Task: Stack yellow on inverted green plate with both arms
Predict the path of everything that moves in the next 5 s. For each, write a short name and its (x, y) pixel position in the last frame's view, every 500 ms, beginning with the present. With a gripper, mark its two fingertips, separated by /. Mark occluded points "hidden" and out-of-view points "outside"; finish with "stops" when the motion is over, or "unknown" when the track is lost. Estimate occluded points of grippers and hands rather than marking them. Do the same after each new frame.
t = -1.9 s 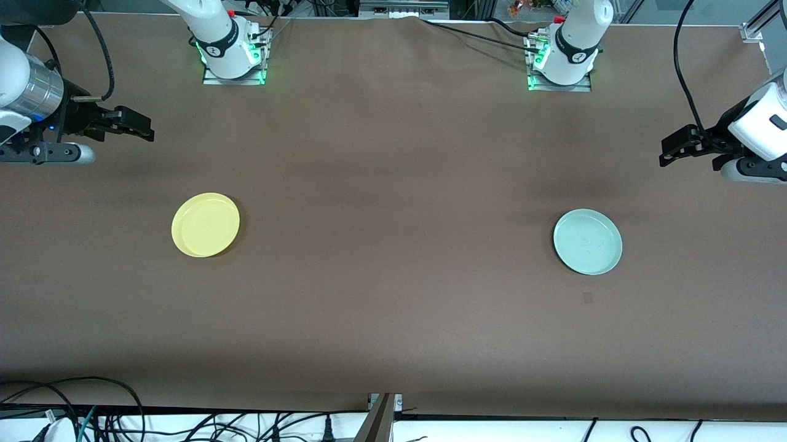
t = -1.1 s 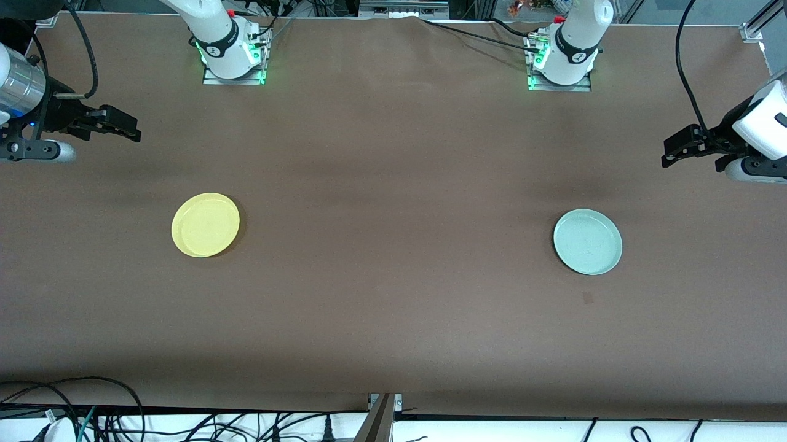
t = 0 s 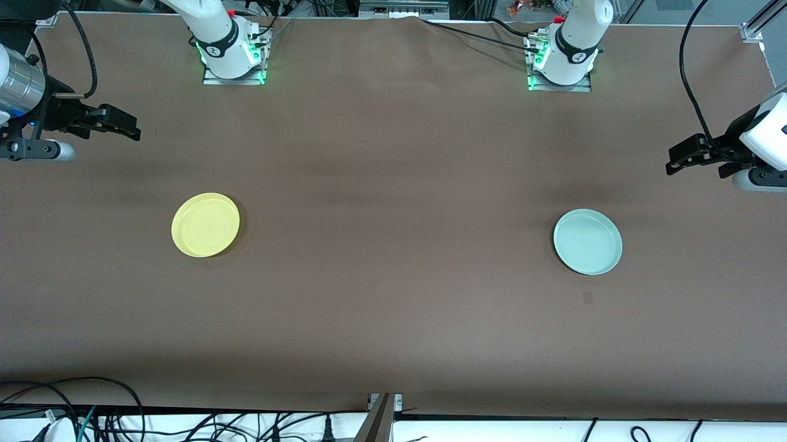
robot's left gripper: (669, 170)/(718, 172) (662, 159)/(710, 163) (656, 164)/(702, 166) (643, 178)/(687, 178) (627, 194)/(669, 194) (609, 212)/(645, 211) (603, 234)/(634, 232) (606, 238)/(633, 236) (614, 241)/(619, 241) (618, 242)/(619, 242) (630, 252)/(632, 252)

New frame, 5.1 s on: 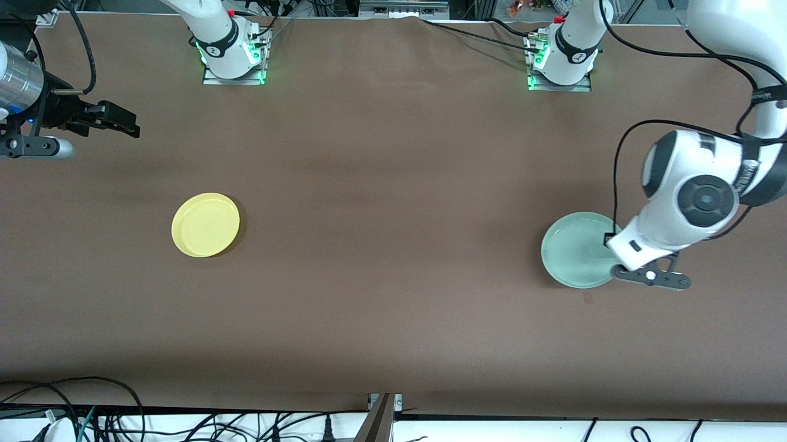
green plate: (582, 250) (532, 241) (492, 222) (458, 207) (436, 193) (422, 179) (401, 171) (393, 175) stops
robot's left gripper: (624, 253)/(626, 253) (571, 235)/(572, 235) (517, 213)/(519, 213) (465, 193)/(465, 193) (440, 174)/(441, 174) (421, 161)/(423, 156) (388, 154)/(398, 141) (350, 146)/(371, 139) (340, 157)/(367, 153) (346, 176)/(379, 175) (391, 184)/(431, 190)

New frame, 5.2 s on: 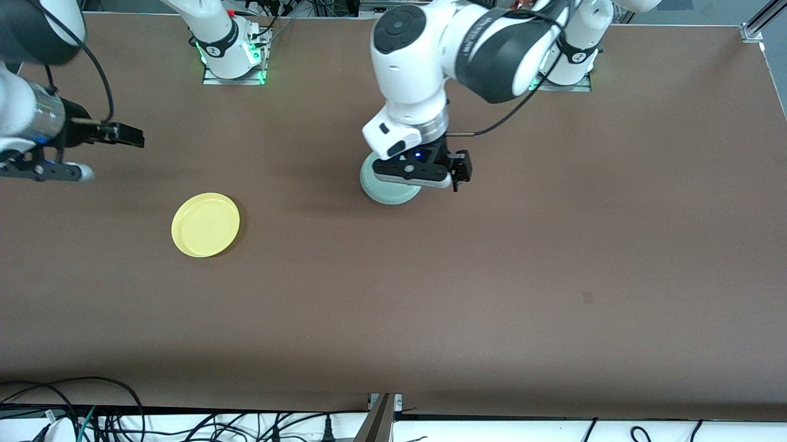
yellow plate: (205, 225) (205, 225) (205, 225) (207, 225) (227, 218) (257, 208) (331, 189) (379, 169) (386, 169) stops
robot's left gripper: (411, 181)/(453, 186) (520, 173)/(571, 183) (618, 163)/(671, 171) (651, 144)/(700, 151) (653, 135)/(701, 142) (665, 141)/(715, 146) (693, 142)/(743, 144) (687, 143)/(737, 146) stops
robot's right gripper: (94, 139)/(140, 142) (132, 199)/(171, 202) (150, 221)/(179, 221) (172, 227)/(184, 227) (181, 226)/(182, 226) (221, 212)/(222, 212) (292, 196)/(293, 196) (347, 176)/(348, 176) (356, 178)/(357, 178) (357, 177)/(358, 177) (349, 182)/(367, 178)

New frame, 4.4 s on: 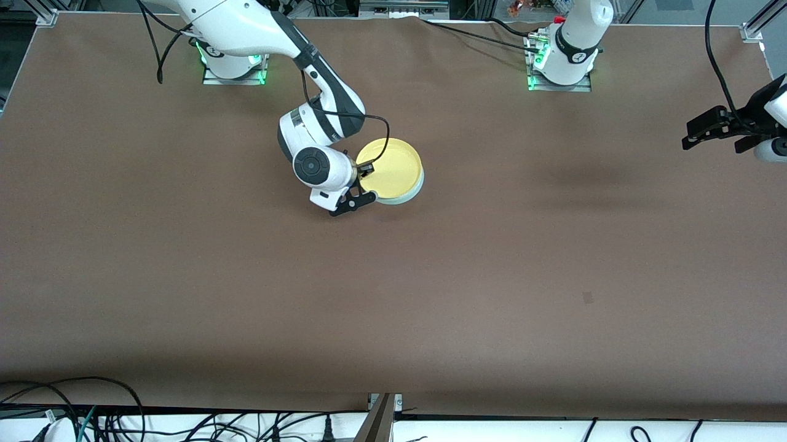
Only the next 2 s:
robot's right gripper: (357, 177)/(358, 177) (356, 179)/(370, 175) (263, 203)/(299, 200) (164, 196)/(206, 199) (76, 158)/(126, 160)

